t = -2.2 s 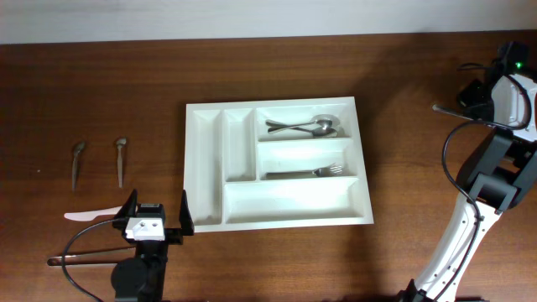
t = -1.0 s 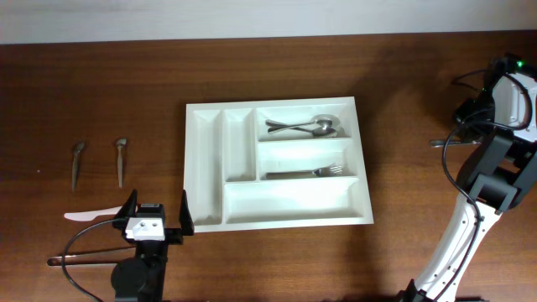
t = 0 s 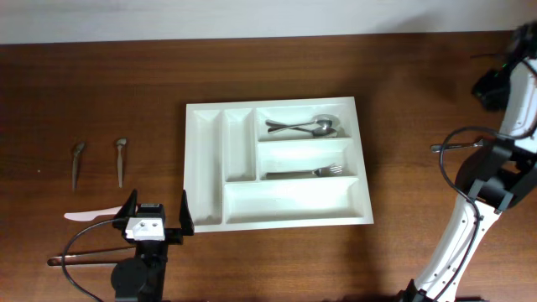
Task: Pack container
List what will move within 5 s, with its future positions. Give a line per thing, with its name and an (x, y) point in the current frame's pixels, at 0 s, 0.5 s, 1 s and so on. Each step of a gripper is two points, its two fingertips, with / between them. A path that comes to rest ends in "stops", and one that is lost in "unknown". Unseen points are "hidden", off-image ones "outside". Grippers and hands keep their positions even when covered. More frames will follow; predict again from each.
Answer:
robot's right gripper: (491, 106)/(491, 106) (532, 84)/(533, 85) (502, 124)/(514, 135) (495, 88)/(510, 127) (495, 127)/(504, 165) (487, 127)/(497, 163) (468, 130)/(482, 164) (461, 137)/(475, 169) stops

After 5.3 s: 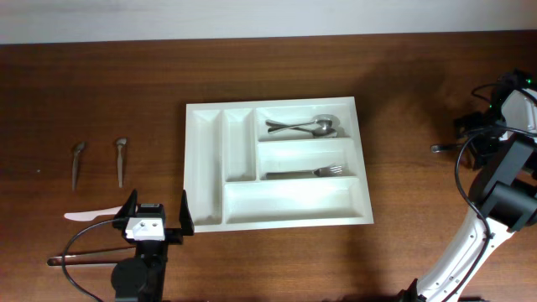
metal fork: (467, 145) (467, 145) (467, 145) (467, 145) (467, 145) (468, 145) (470, 142) (448, 129) (425, 123) (392, 125) (352, 130)
robot's right gripper: (459, 139)/(475, 168) (458, 139)/(474, 169) (459, 134)/(476, 164) (460, 135)/(473, 158) (462, 139)/(470, 153) (468, 146)/(468, 147) (472, 141)/(473, 141) (456, 125)/(456, 126) (417, 122)/(417, 122) (394, 125)/(394, 126) (352, 131)/(352, 131)

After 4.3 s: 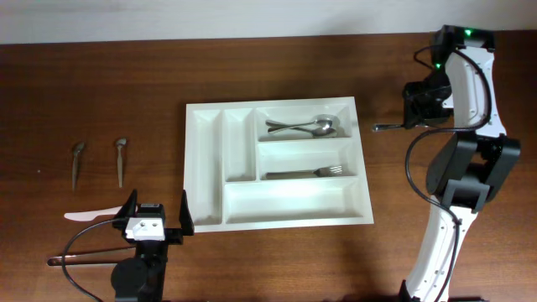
metal fork: (409, 125) (367, 127) (332, 135) (311, 147) (312, 162) (309, 160) (305, 158) stops
robot's right gripper: (406, 126)/(406, 126) (366, 128)/(366, 128) (332, 136)/(332, 136) (312, 144)/(313, 146) (318, 159)/(319, 163) (312, 128)/(328, 151) (372, 32)/(402, 62) (473, 38)/(511, 66) (518, 45)/outside (480, 94)/(522, 115) (498, 97)/outside

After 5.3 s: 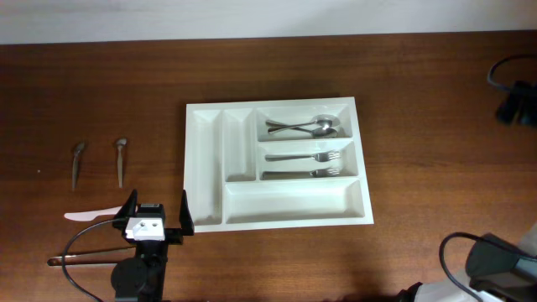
robot's left gripper: (136, 192)/(182, 192) (136, 192)/(182, 192) (136, 192)/(182, 192) (135, 192)/(181, 192) (133, 191)/(179, 189) (97, 192)/(153, 185) (72, 198)/(124, 174) (84, 265)/(104, 216) (91, 279)/(90, 228) (92, 286)/(98, 240) (91, 274)/(101, 230)
robot's right gripper: (496, 116)/outside (478, 138)/(522, 159) (515, 144)/outside (502, 163)/outside stops

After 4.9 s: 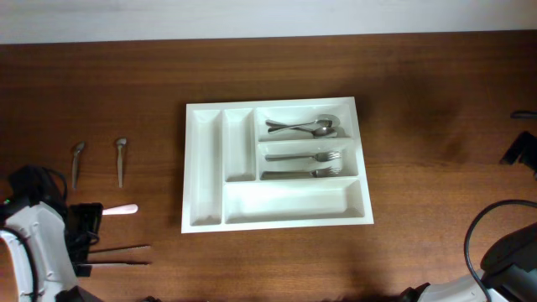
metal tongs: (98, 257) (98, 257) (98, 257) (98, 257) (98, 257) (98, 257) (98, 257) (98, 257) (98, 257) (101, 253) (111, 201)
robot's left gripper: (87, 272)/(97, 228) (98, 273)/(105, 230) (89, 285)/(92, 242) (77, 283)/(87, 239) (86, 281)/(96, 239) (92, 282)/(100, 241) (94, 279)/(101, 238) (94, 279)/(101, 238) (97, 268)/(101, 248) (99, 258)/(99, 257) (91, 223)/(93, 220)

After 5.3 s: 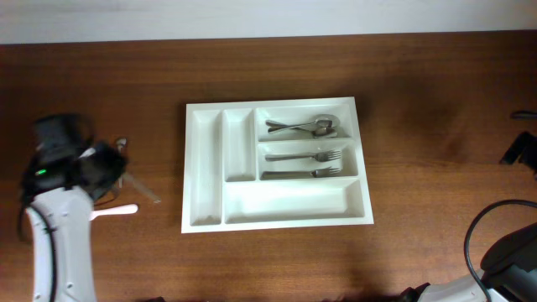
metal tongs: (117, 170) hidden hidden hidden hidden hidden hidden hidden hidden (290, 208) (290, 208)
robot's left gripper: (116, 168)/(118, 165) (226, 141)/(229, 140) (261, 161)/(265, 163) (277, 165)/(278, 168) (294, 185)/(295, 188) (292, 191)/(293, 197) (291, 189)/(293, 201) (290, 189)/(293, 202) (298, 187)/(300, 199) (305, 182)/(307, 197) (294, 105)/(313, 145)

